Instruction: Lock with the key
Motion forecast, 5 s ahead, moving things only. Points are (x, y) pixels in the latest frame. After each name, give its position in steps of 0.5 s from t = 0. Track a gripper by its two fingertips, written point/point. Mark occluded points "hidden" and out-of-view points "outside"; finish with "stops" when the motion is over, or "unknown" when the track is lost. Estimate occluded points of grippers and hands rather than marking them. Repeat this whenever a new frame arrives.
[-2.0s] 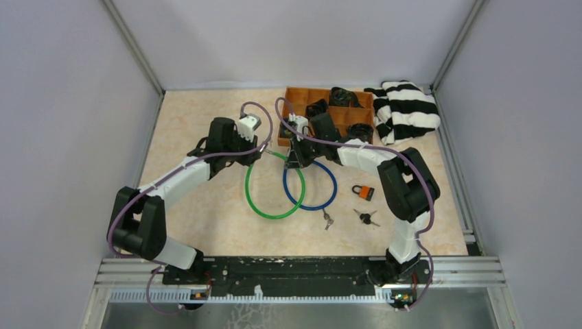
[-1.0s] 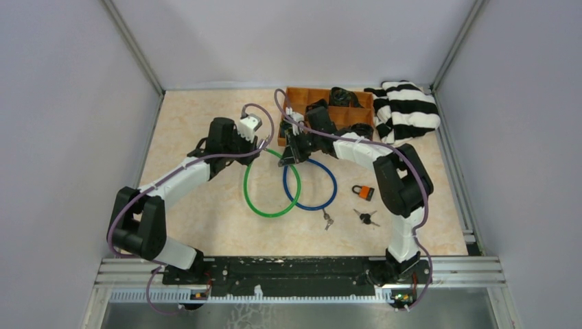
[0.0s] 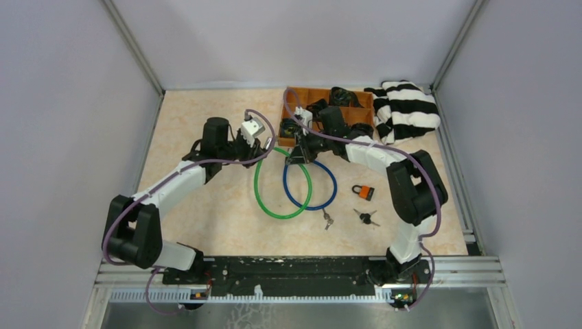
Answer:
green cable lock: (283, 181) (294, 180) (288, 184) (284, 185) (283, 183) (284, 190) (282, 194) (278, 195) stops
silver keys for green lock: (272, 139) (269, 141) (264, 143) (262, 144) (261, 144) (267, 153) (274, 163) (278, 167) (280, 172) stops
robot's left gripper: (265, 152)/(268, 155) (267, 154)/(272, 162) (266, 152)/(271, 159) (264, 159)/(269, 170) (264, 161)/(265, 165) (270, 172)/(271, 177) (271, 172)/(271, 177) (274, 176)/(274, 182) stops
robot's right gripper: (285, 162)/(286, 161) (288, 159)/(289, 158) (283, 163)/(283, 162) (283, 165)/(283, 164) (282, 165)/(282, 163) (286, 178)/(287, 176) (286, 179)/(286, 177) (286, 184)/(286, 182) (280, 188)/(279, 179) (295, 189)/(294, 174) (287, 169)/(289, 156)

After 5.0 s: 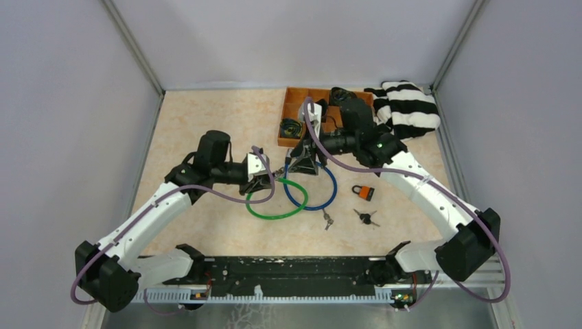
robot's right gripper: (287, 169)/(290, 155) (281, 172)/(284, 164) (280, 174)/(281, 170) (280, 172)/(280, 169) (280, 170)/(280, 169) (279, 170)/(279, 169) (280, 171)/(279, 169) (280, 172)/(279, 169) (280, 169)/(280, 169) stops

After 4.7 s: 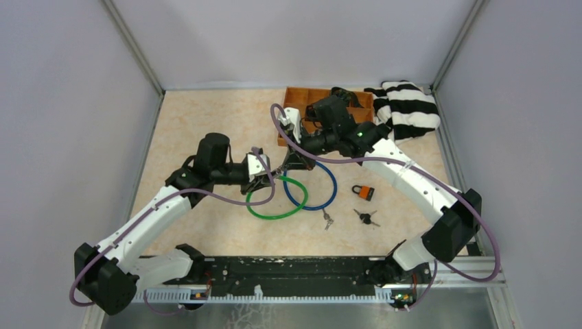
silver keys for green lock: (280, 170) (281, 170) (278, 167) (278, 167) (278, 167) (278, 167) (278, 168) (279, 168) (279, 168) (280, 168) (297, 153)
robot's right gripper: (283, 167)/(283, 166) (284, 167)/(284, 166) (286, 171)/(288, 161) (279, 168)/(280, 165) (277, 166)/(277, 164) (278, 167)/(278, 165) (278, 166)/(277, 166) (278, 166)/(278, 165) (279, 165)/(279, 165) (282, 165)/(282, 164) (295, 153)/(295, 152)

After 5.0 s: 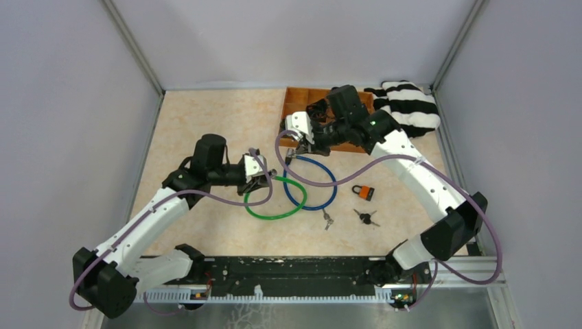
green cable lock: (276, 197) (258, 182) (243, 169) (246, 177) (248, 181) stops
silver keys for green lock: (298, 152) (322, 146) (319, 153) (316, 155) (310, 162) (308, 168) (284, 197) (266, 220) (261, 222) (256, 224) (256, 224)
robot's left gripper: (270, 178)/(271, 184) (256, 162)/(258, 167) (233, 145)/(236, 147) (234, 154)/(236, 154) (233, 160)/(236, 160) (215, 152)/(228, 155) (183, 135)/(208, 141) (171, 133)/(198, 136) (175, 137)/(202, 140) (174, 136)/(201, 140) (179, 140)/(205, 146)
robot's right gripper: (296, 151)/(296, 150) (318, 144)/(319, 143) (320, 150)/(321, 150) (317, 154)/(317, 153) (313, 160)/(314, 159) (310, 165)/(310, 164) (281, 197)/(281, 196) (265, 223)/(265, 223) (258, 226)/(258, 219) (267, 206)/(268, 179) (327, 148)/(348, 127)

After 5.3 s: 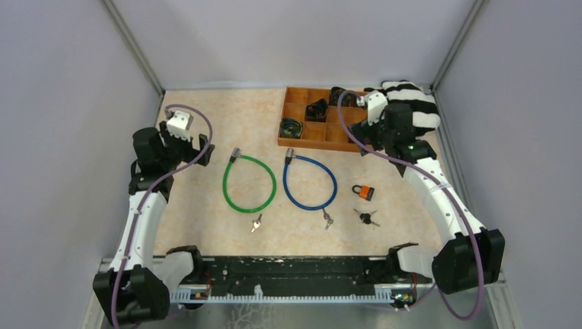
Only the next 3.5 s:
robot's right gripper: (360, 141)/(386, 128) (364, 140)/(391, 129) (362, 138)/(390, 129) (367, 140)/(396, 131) (374, 138)/(406, 131) stops

